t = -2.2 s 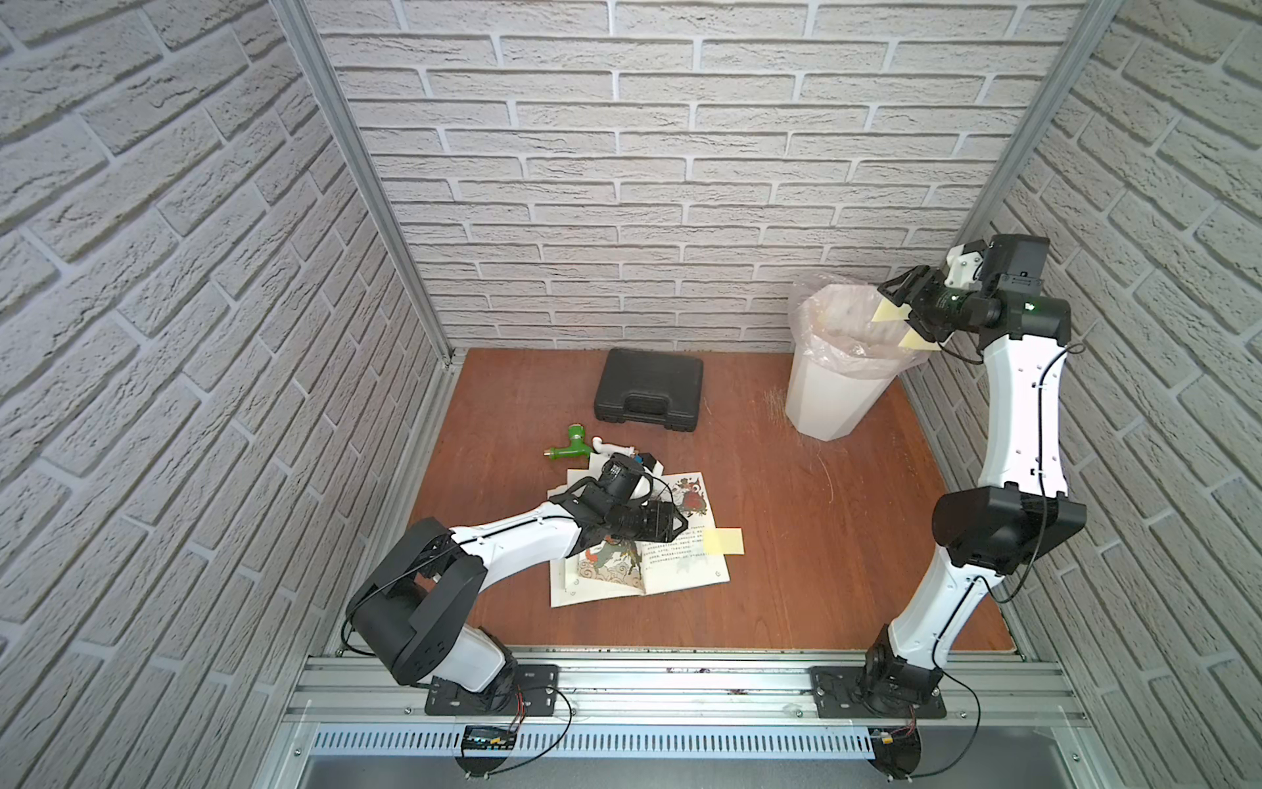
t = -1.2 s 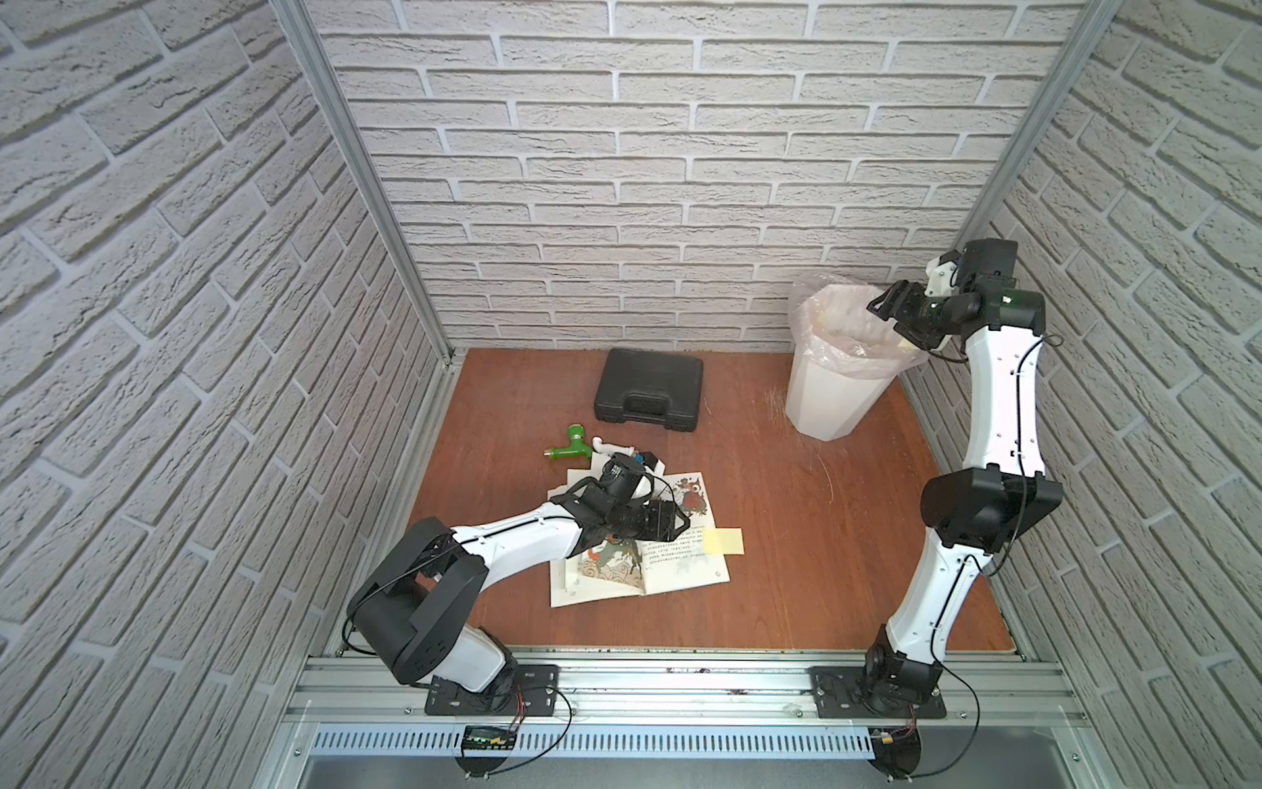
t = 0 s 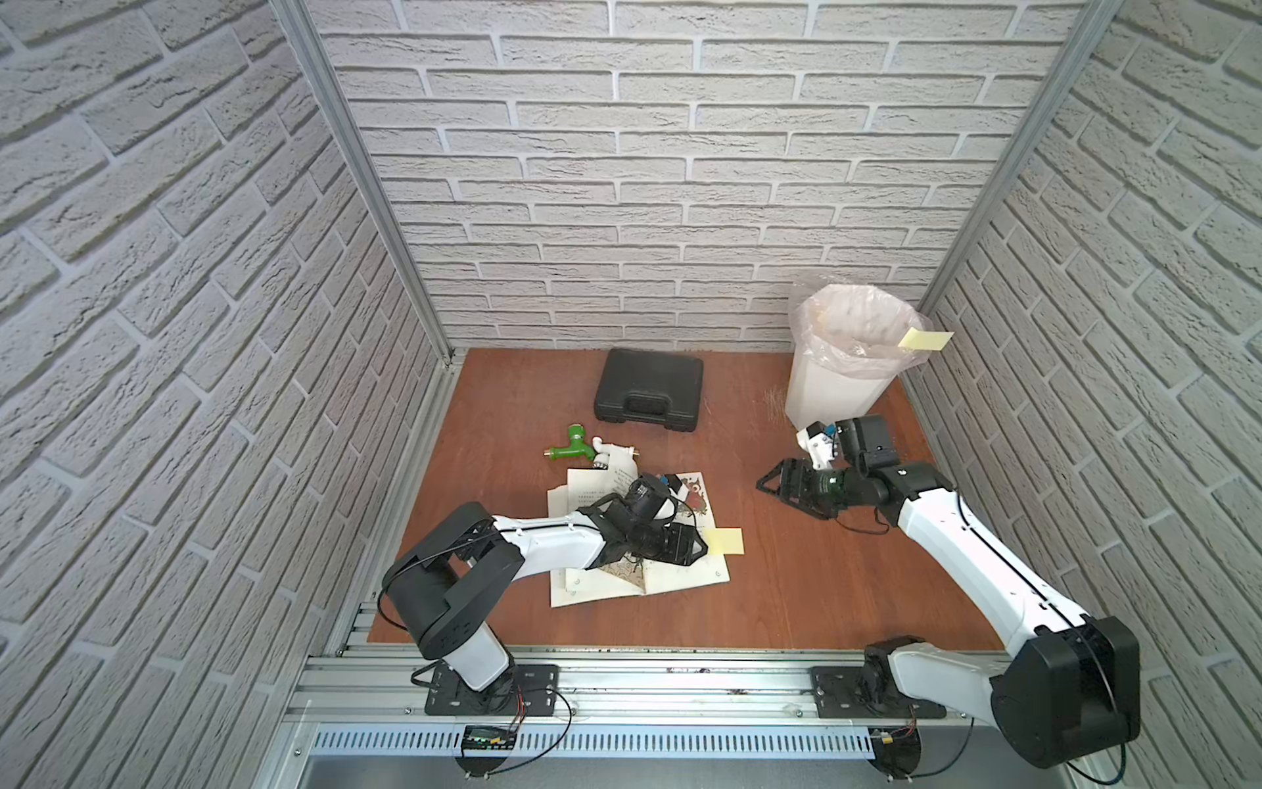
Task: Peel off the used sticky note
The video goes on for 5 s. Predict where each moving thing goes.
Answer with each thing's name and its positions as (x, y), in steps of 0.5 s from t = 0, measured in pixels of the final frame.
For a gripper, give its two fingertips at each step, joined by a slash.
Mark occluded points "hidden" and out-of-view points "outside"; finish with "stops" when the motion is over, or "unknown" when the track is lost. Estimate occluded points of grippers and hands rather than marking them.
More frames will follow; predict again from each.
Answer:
yellow sticky note: (724, 540) (724, 540) (724, 540) (722, 538) (719, 534) (718, 529) (725, 508) (744, 462) (780, 403) (830, 354) (879, 304)
robot's right gripper: (757, 485)/(781, 499) (735, 533)/(759, 545) (728, 541)/(747, 551) (725, 538)/(734, 545) (724, 533)/(725, 534) (720, 522)/(722, 524) (723, 514)/(724, 515) (744, 475)/(745, 476) (797, 387)/(798, 388) (875, 314)/(876, 315) (890, 301)/(892, 304)

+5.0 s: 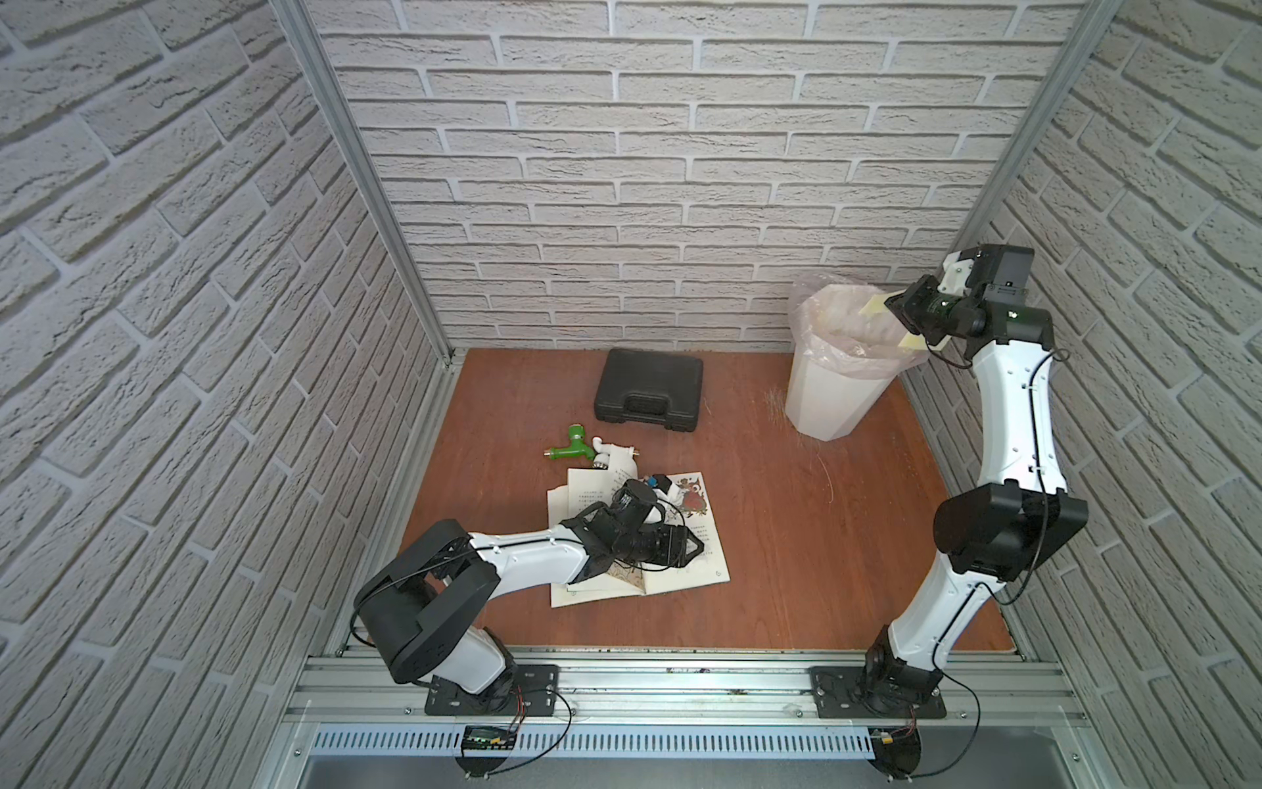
illustrated picture book: (637, 537) (637, 537) (637, 537) (637, 537) (637, 534) (637, 534) (637, 535) (637, 533) (645, 530) (661, 525) (676, 527)
robot's left gripper: (675, 544)/(702, 547) (673, 541)/(700, 545) (659, 530)/(689, 533) (600, 507)/(636, 504) (532, 526)/(574, 509) (538, 554)/(571, 527) (548, 550)/(578, 523) (556, 545)/(582, 518) (571, 519)/(594, 497) (628, 494)/(657, 482) (663, 512)/(694, 501)
robot's right gripper: (890, 301)/(892, 304) (880, 296)/(898, 317) (867, 296)/(886, 318) (799, 346)/(821, 362) (745, 428)/(771, 440) (733, 455)/(761, 468) (732, 453)/(759, 465) (731, 453)/(759, 465) (731, 453)/(759, 465) (738, 458)/(765, 470) (765, 464)/(793, 478)

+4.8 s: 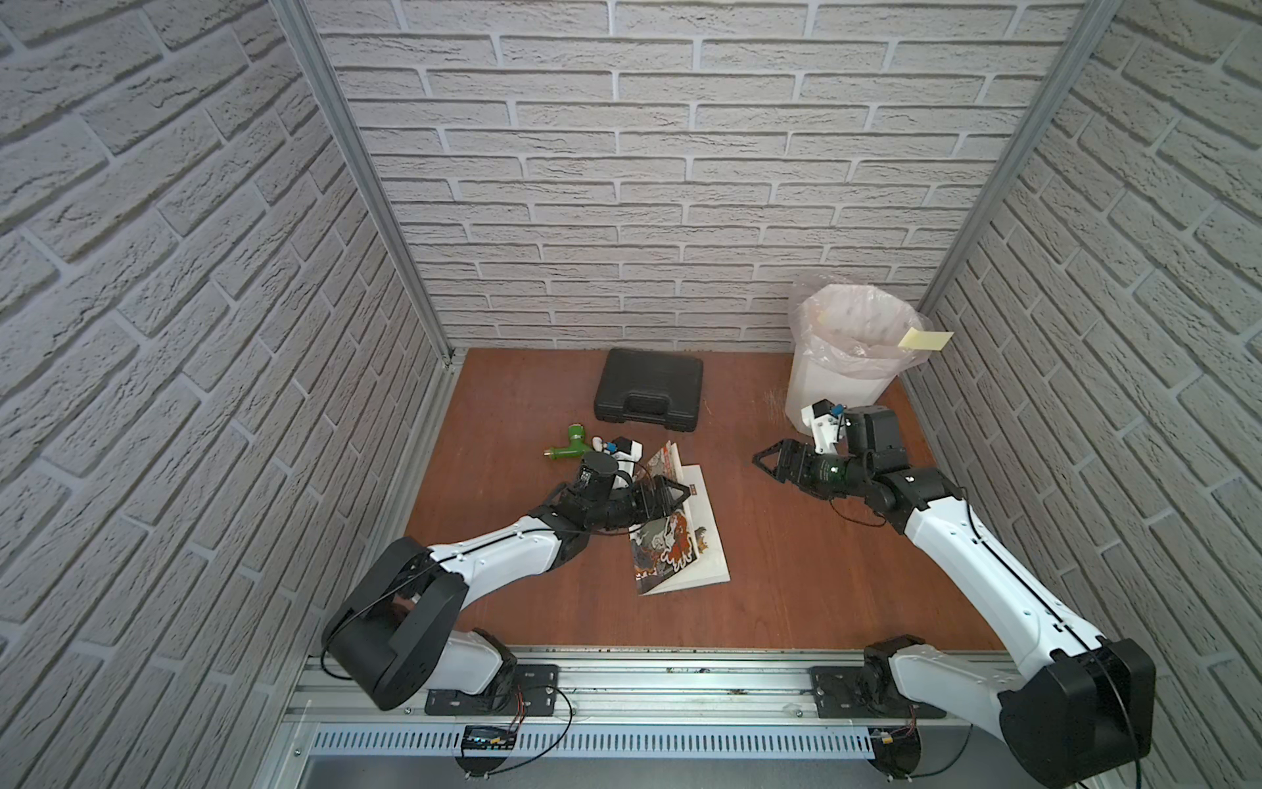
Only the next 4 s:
robot's left gripper: (657, 502)/(688, 492) (671, 511)/(700, 499) (670, 510)/(699, 499) (657, 505)/(692, 498) (624, 485)/(665, 484) (530, 470)/(581, 464) (472, 469)/(526, 461) (476, 465)/(526, 462) (491, 459)/(538, 460)
robot's right gripper: (755, 459)/(782, 472) (771, 468)/(798, 483) (775, 465)/(802, 481) (786, 462)/(816, 476) (807, 469)/(850, 477) (819, 484)/(869, 488) (818, 476)/(867, 480) (806, 471)/(851, 472) (794, 454)/(837, 450)

